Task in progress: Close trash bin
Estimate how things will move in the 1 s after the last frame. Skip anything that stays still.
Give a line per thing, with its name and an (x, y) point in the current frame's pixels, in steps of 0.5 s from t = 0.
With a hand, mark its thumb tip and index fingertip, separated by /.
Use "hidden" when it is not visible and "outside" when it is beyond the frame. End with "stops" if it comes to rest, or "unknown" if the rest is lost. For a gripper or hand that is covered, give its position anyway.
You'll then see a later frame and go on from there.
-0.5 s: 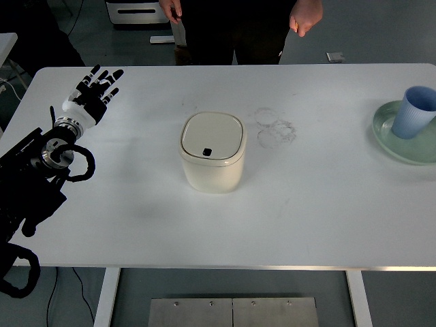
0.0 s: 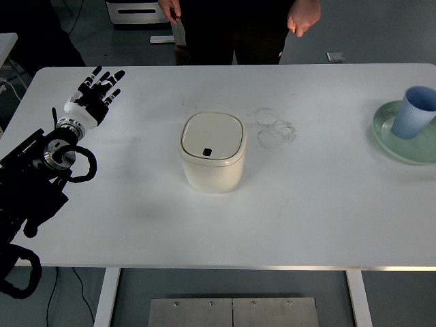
black and white robot hand: (119, 90)/(124, 72) (109, 95)/(115, 76) (103, 93)/(109, 73)

